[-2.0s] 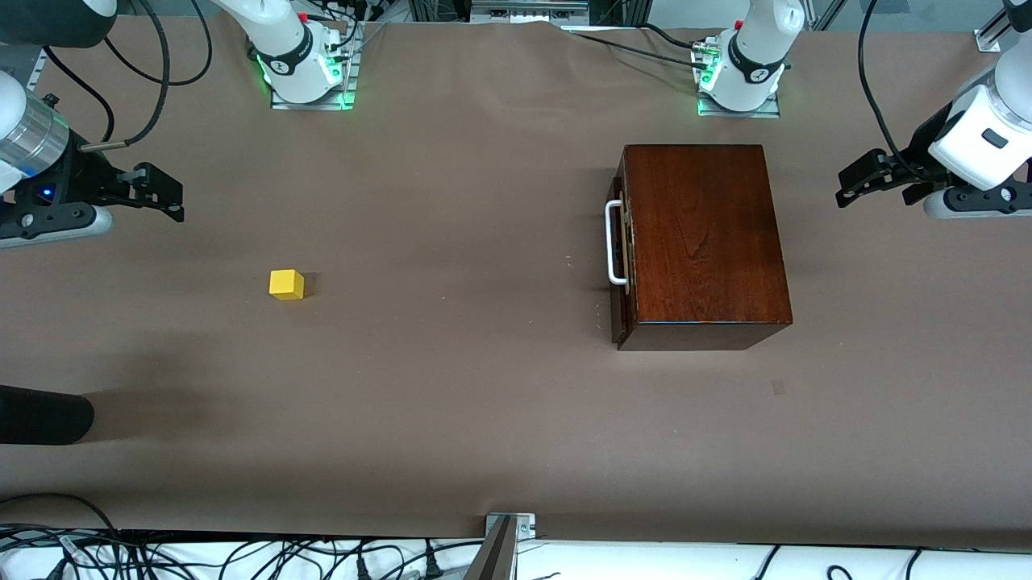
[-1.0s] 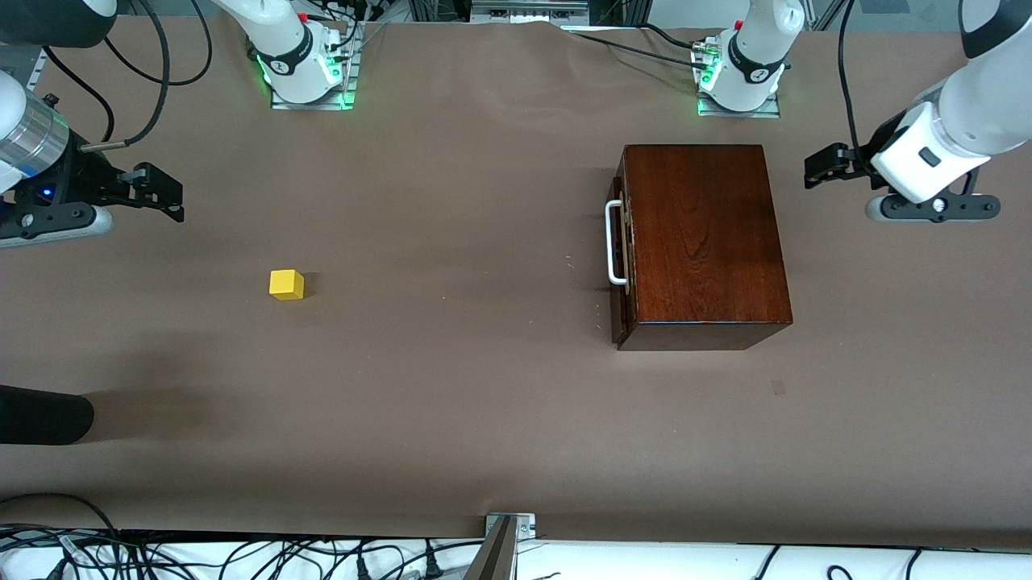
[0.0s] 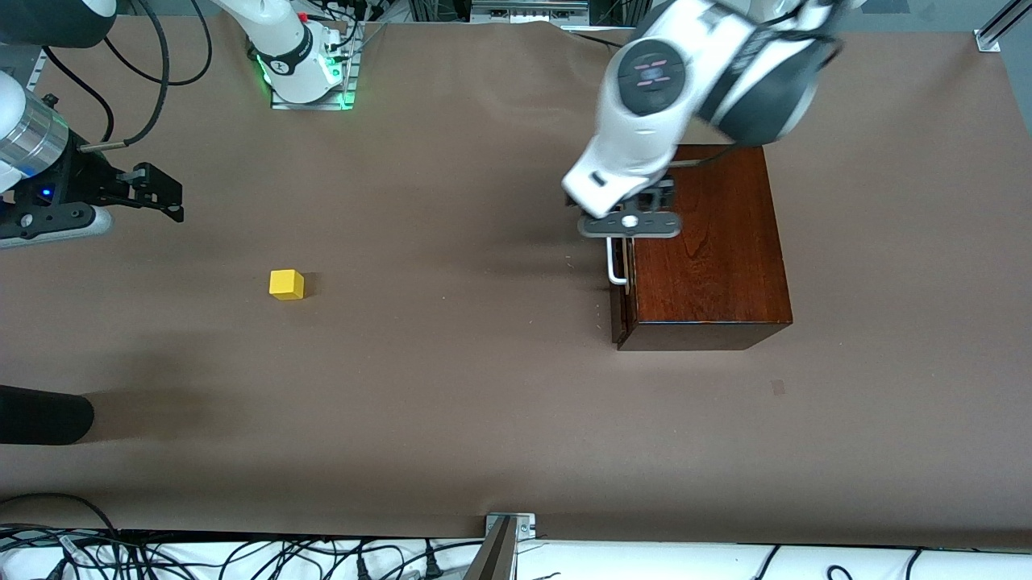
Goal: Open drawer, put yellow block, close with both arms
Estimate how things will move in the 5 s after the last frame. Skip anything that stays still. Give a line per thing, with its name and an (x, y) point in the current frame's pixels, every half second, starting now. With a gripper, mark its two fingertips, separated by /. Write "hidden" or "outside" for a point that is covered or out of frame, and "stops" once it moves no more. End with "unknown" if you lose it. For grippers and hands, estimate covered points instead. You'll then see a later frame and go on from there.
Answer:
wooden drawer with white handle: (687, 243) (687, 243) (687, 243) (687, 243) (687, 243) (682, 243) (655, 243) (630, 243) stops
robot's left gripper: (591, 206)/(646, 206) (563, 221)/(612, 218) (576, 232)/(622, 229) (574, 234)/(619, 231) (568, 239)/(613, 236) (562, 239)/(606, 237) (531, 236)/(575, 235) (508, 235)/(552, 233) (523, 219)/(572, 217) (650, 209)/(712, 211) (802, 230)/(865, 239)
robot's right gripper: (110, 225)/(178, 216) (110, 225)/(178, 216) (112, 223)/(179, 214) (114, 222)/(181, 213) (114, 221)/(181, 211) (115, 220)/(181, 211) (115, 220)/(181, 211) (113, 221)/(180, 212) (115, 231)/(181, 222) (170, 268)/(227, 260) (234, 300)/(282, 292)

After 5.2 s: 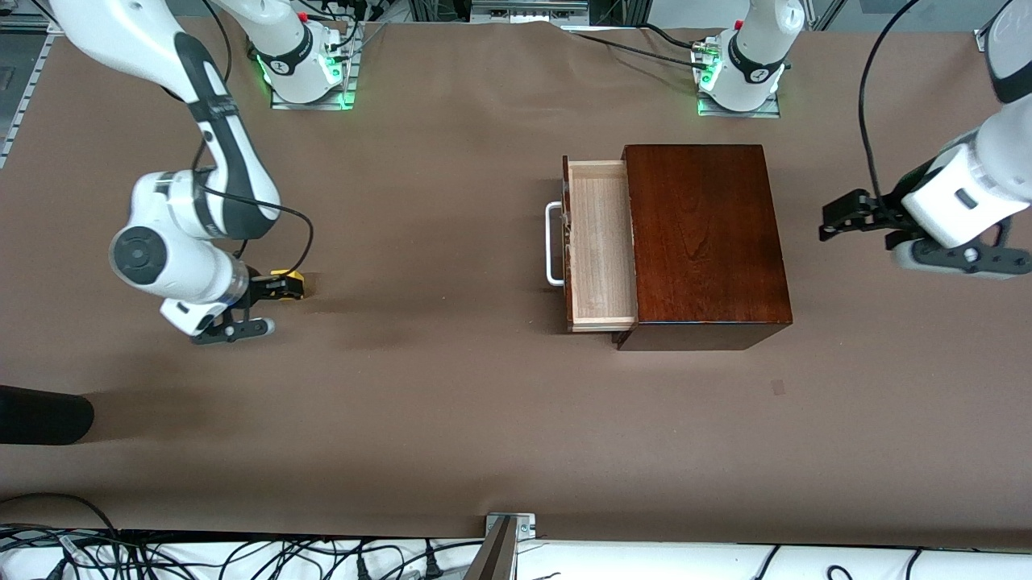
yellow block: (287, 285) (287, 285) (286, 289) hidden hidden (590, 205) (591, 215) (590, 223) stops
robot's left gripper: (825, 231)/(887, 238) (854, 207)/(918, 209) (852, 206)/(915, 207) (849, 201)/(912, 203) (846, 197)/(909, 198) (846, 197)/(909, 198) (846, 197)/(910, 199) (845, 198)/(908, 200) (843, 198)/(907, 200) (842, 197)/(905, 199) (797, 174)/(860, 182)
robot's right gripper: (250, 301)/(295, 294) (267, 286)/(307, 281) (275, 292)/(299, 289) (270, 305)/(297, 297) (406, 284)/(428, 263) (570, 225)/(579, 201) (595, 227)/(598, 205) (590, 235)/(590, 213) (589, 243)/(589, 215) (584, 243)/(588, 203) (389, 284)/(431, 233)

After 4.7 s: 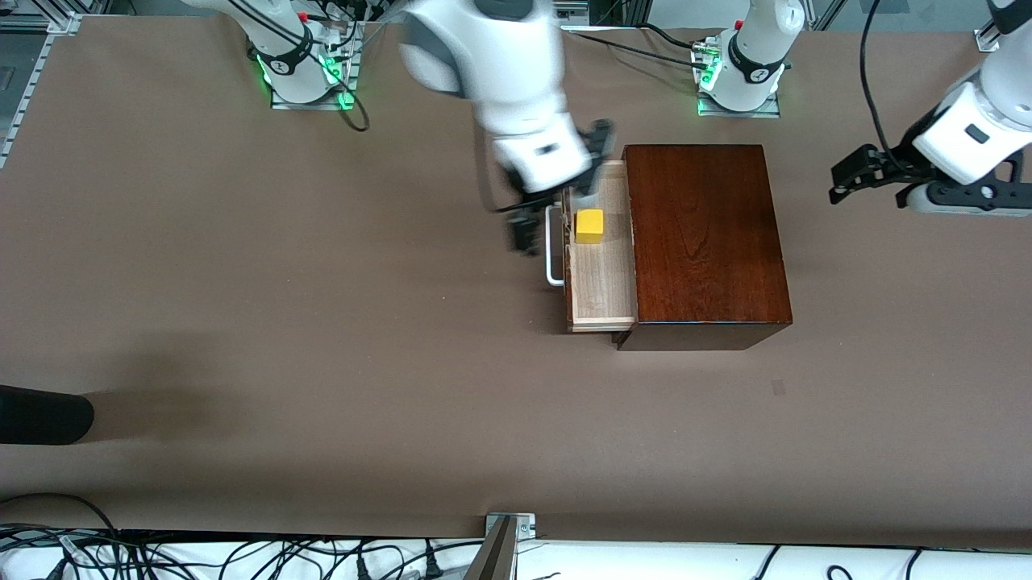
wooden drawer with white handle: (629, 243) (629, 243) (629, 243) (629, 243) (629, 243) (632, 243) (664, 243) (685, 243) stops
robot's left gripper: (834, 193)/(897, 197) (732, 152)/(790, 168) (584, 145)/(628, 178) (517, 182)/(543, 224) (534, 211)/(536, 255) (547, 218)/(544, 262) (580, 214)/(579, 258) (605, 215)/(605, 261) (604, 214)/(604, 260) (642, 212)/(652, 264) (753, 208)/(785, 263)
robot's right gripper: (526, 256)/(545, 210) (296, 287)/(349, 238) (150, 238)/(212, 202) (144, 200)/(208, 178) (144, 198)/(211, 181) (136, 199)/(203, 184) (131, 202)/(199, 187) (138, 200)/(206, 185) (134, 201)/(201, 186) stops

